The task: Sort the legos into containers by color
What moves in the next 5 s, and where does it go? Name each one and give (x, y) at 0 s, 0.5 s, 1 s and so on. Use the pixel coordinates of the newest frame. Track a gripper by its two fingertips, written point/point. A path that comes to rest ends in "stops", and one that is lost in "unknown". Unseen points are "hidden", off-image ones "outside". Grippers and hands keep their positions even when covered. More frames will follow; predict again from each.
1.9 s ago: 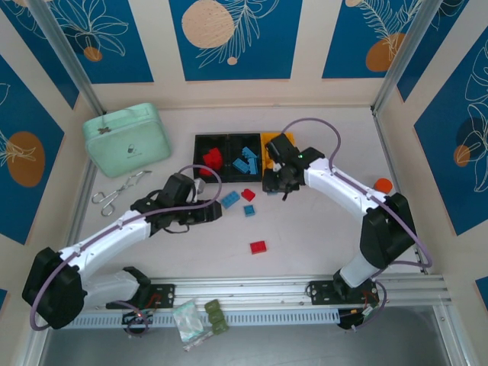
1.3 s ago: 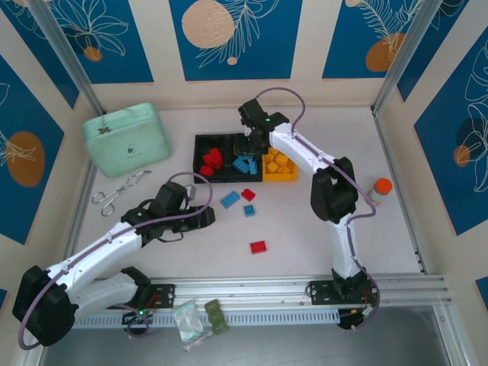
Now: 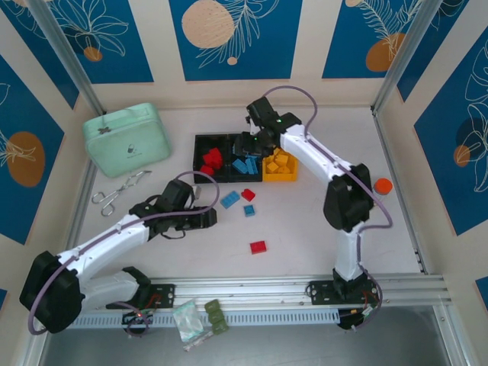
long blue lego brick: (230, 200) (230, 200) (230, 200) hidden (230, 199) (228, 193) hidden (242, 154) stops
robot's left gripper: (199, 221)/(214, 218) (209, 205)/(227, 208) (218, 195)/(236, 203) (225, 194)/(238, 200) (226, 199)/(233, 202) (225, 195)/(232, 198) (236, 168)/(243, 169) (239, 152)/(247, 152) (235, 151)/(248, 152) (224, 161)/(238, 162) (202, 207)/(217, 206)
robot's right gripper: (241, 152)/(254, 152) (259, 195)/(274, 196) (279, 222)/(292, 226) (281, 222)/(294, 226) (281, 223)/(294, 227) (280, 222)/(293, 226) (274, 201)/(288, 205) (274, 196)/(288, 201) (276, 199)/(290, 204) (269, 208)/(285, 211) (250, 209)/(267, 209)

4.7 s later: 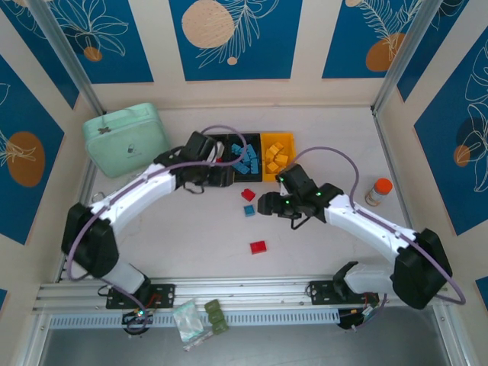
square blue lego brick: (249, 210) (249, 211) (249, 212) (247, 195) (243, 162) (239, 151) (237, 153) stops
robot's left gripper: (215, 178)/(229, 178) (196, 215)/(211, 214) (193, 222)/(208, 220) (196, 221)/(211, 218) (196, 224)/(210, 220) (196, 224)/(210, 220) (196, 224)/(210, 220) (196, 227)/(210, 223) (191, 241)/(207, 237) (191, 244)/(207, 241) (190, 248)/(205, 244)
robot's right gripper: (262, 208)/(278, 210) (245, 209)/(262, 208) (245, 211)/(256, 210) (245, 200)/(252, 199) (238, 155)/(246, 155) (236, 151)/(245, 151) (236, 154)/(248, 153) (239, 171)/(258, 169) (249, 226)/(272, 222) (249, 246)/(273, 242) (254, 248)/(267, 245)

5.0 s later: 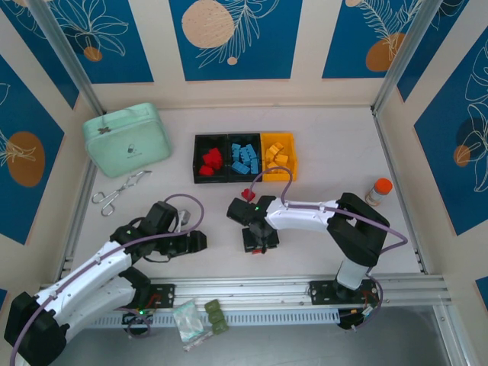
rectangular red lego brick: (258, 249) (242, 213) (226, 177) (213, 149) (210, 153) (207, 157) (204, 160) stops
robot's left gripper: (190, 248)/(205, 244) (189, 243)/(204, 238) (187, 243)/(203, 237) (187, 243)/(203, 237) (188, 244)/(203, 237) (187, 245)/(203, 238) (188, 244)/(203, 238) (191, 234)/(207, 229) (199, 225)/(214, 219) stops
robot's right gripper: (254, 248)/(267, 245) (242, 221)/(254, 219) (216, 167)/(227, 165) (210, 148)/(220, 148) (202, 143)/(212, 144) (200, 148)/(214, 150) (199, 142)/(213, 143) (213, 159)/(230, 156) (248, 197)/(265, 192) (247, 201)/(266, 194) (242, 199)/(259, 191)

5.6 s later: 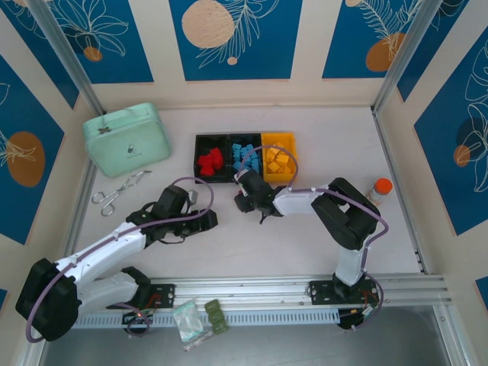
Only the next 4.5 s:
small red lego brick: (243, 195) (239, 199) hidden hidden hidden hidden hidden (215, 149) stops
robot's left gripper: (201, 227)/(216, 222) (200, 228)/(215, 222) (197, 226)/(212, 221) (194, 231)/(209, 226) (194, 233)/(209, 227) (193, 234)/(208, 228) (192, 233)/(207, 227) (190, 211)/(214, 205) (168, 174)/(196, 172) (126, 188)/(154, 184)
robot's right gripper: (242, 200)/(250, 195) (240, 202)/(246, 198) (224, 167)/(231, 164) (215, 158)/(222, 157) (213, 149)/(220, 148) (212, 145)/(225, 144) (215, 153)/(231, 150) (238, 168)/(262, 164) (285, 168)/(314, 168) (325, 179)/(353, 184)

